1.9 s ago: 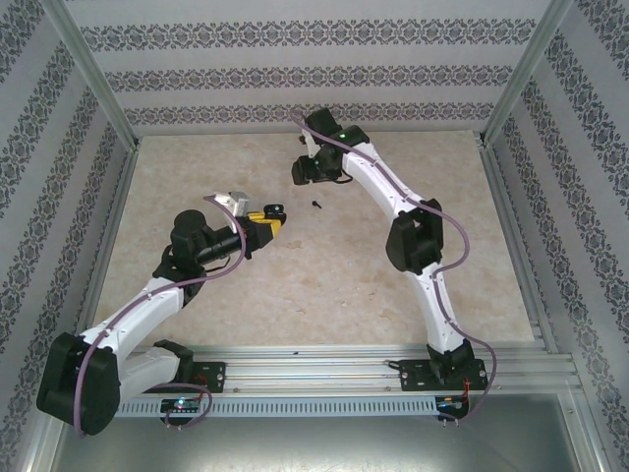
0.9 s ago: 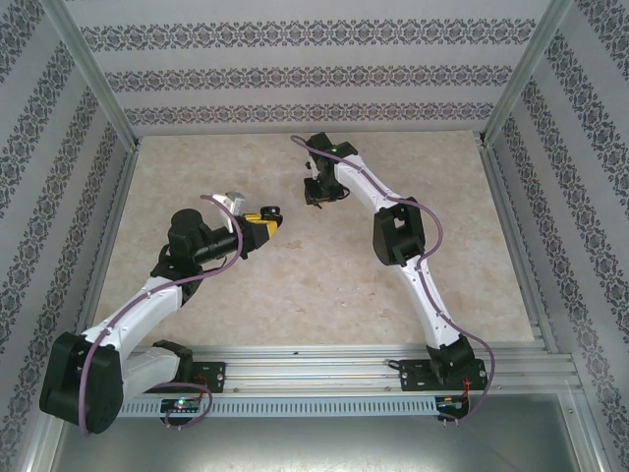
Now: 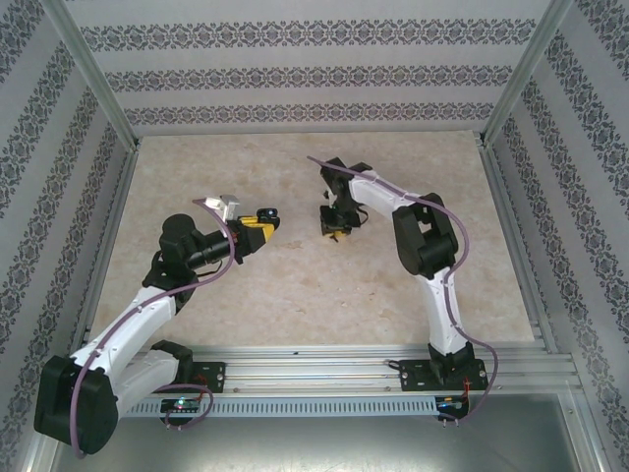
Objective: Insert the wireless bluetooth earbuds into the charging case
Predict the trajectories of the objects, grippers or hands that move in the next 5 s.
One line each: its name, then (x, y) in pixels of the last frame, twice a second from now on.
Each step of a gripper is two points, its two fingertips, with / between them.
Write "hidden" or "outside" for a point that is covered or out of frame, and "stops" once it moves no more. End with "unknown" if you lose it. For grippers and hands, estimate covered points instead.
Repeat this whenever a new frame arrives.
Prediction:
black round charging case: (268, 217) (268, 219) (269, 222) (272, 226) (276, 231) (280, 236) (281, 237) stops
black wireless earbud: (334, 238) (339, 260) (338, 264) (338, 264) (339, 265) (339, 265) (340, 266) (340, 266) (343, 269) (344, 269) (345, 264)
robot's left gripper: (269, 223)/(270, 225) (269, 225)/(270, 227) (268, 226)/(270, 228) (274, 235)/(275, 237) (279, 240)/(280, 242) (280, 242)/(282, 244) stops
robot's right gripper: (328, 235)/(335, 235) (330, 261)/(342, 264) (328, 246)/(342, 247) (326, 258)/(340, 256) (329, 260)/(341, 258) (330, 260)/(342, 258) (333, 264)/(343, 262) (336, 263)/(342, 262) (339, 264)/(346, 264) (339, 266)/(351, 265) (340, 270)/(349, 268)

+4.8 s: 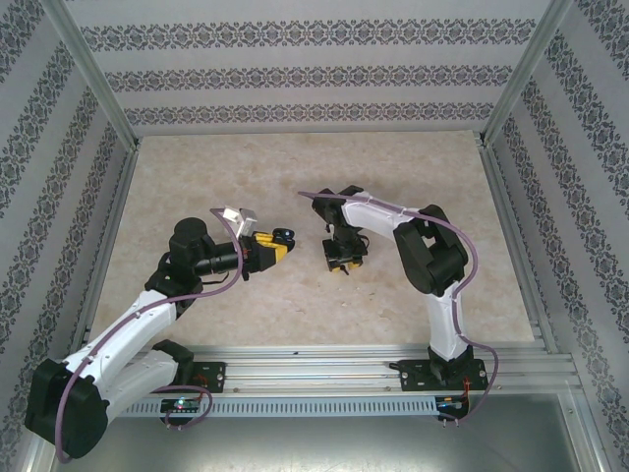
black round charging case: (284, 239) (286, 237) (288, 235) (303, 216) (313, 213) (314, 208) (312, 205) (312, 206) (312, 207) stops
black wireless earbud: (345, 269) (344, 257) (344, 244) hidden hidden hidden hidden hidden hidden hidden hidden
robot's left gripper: (283, 244)/(285, 247) (284, 245)/(285, 247) (288, 241)/(289, 244) (302, 223)/(303, 226) (312, 219)/(314, 223) (314, 212)/(316, 215) (314, 210)/(315, 213) (313, 212)/(314, 215) stops
robot's right gripper: (338, 270)/(350, 268) (342, 269)/(347, 268) (340, 241)/(344, 241) (341, 204)/(345, 205) (332, 190)/(335, 192) (329, 194)/(332, 195) (319, 198)/(322, 199) (317, 200)/(320, 201) (314, 201)/(318, 203) (313, 203)/(319, 206) (312, 202)/(323, 207)

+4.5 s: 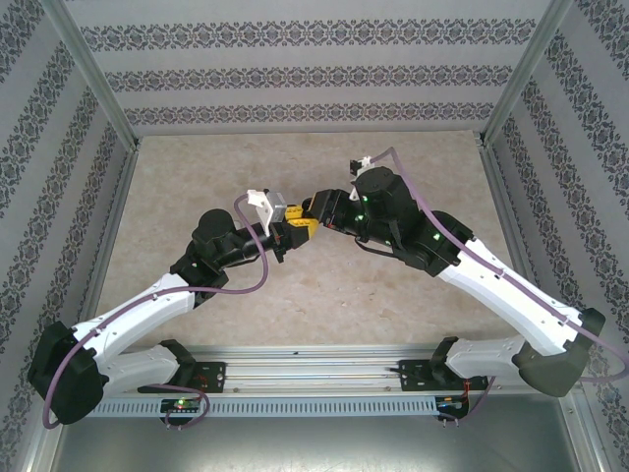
black round charging case: (313, 210) (313, 211) (313, 212) (314, 213) (317, 213) (319, 218) (320, 223) (314, 220) (302, 213) (291, 206) (272, 218)
robot's left gripper: (313, 215)/(315, 218) (314, 215)/(315, 218) (313, 215)/(315, 218) (314, 219)/(316, 222) (315, 219)/(317, 222) (318, 225)/(319, 228) (319, 228)/(320, 231) (320, 233)/(322, 236) (318, 230)/(319, 232) (298, 209)/(300, 210) (277, 225)/(279, 224)
robot's right gripper: (313, 203)/(319, 206) (312, 202)/(322, 207) (320, 192)/(333, 197) (314, 205)/(327, 208) (330, 198)/(345, 201) (327, 200)/(337, 204) (318, 208)/(325, 212) (323, 216)/(330, 219) (324, 218)/(330, 221) (341, 225)/(349, 228) (341, 235)/(350, 239)

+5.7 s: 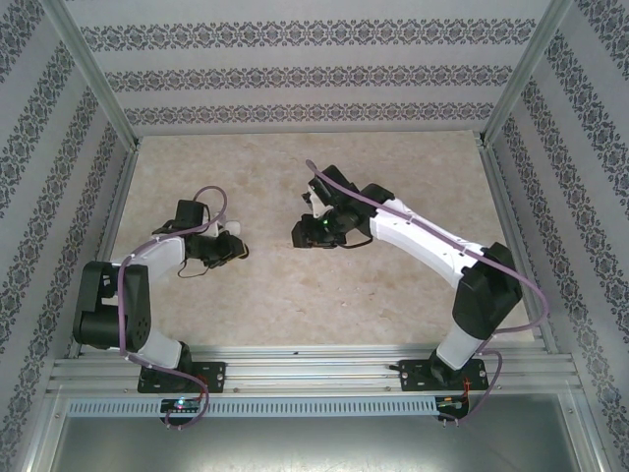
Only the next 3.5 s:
robot's left gripper: (240, 253)/(243, 252) (234, 258)/(239, 256) (217, 251)/(229, 248) (196, 202)/(228, 200) (180, 210)/(216, 213) (181, 217)/(216, 220) (187, 224)/(220, 226) (189, 216)/(222, 218)
robot's right gripper: (297, 243)/(308, 244) (301, 243)/(314, 243) (338, 220)/(364, 220) (400, 206)/(439, 211) (418, 229)/(455, 234) (413, 220)/(447, 223) (410, 217)/(443, 219) (409, 215)/(443, 216)

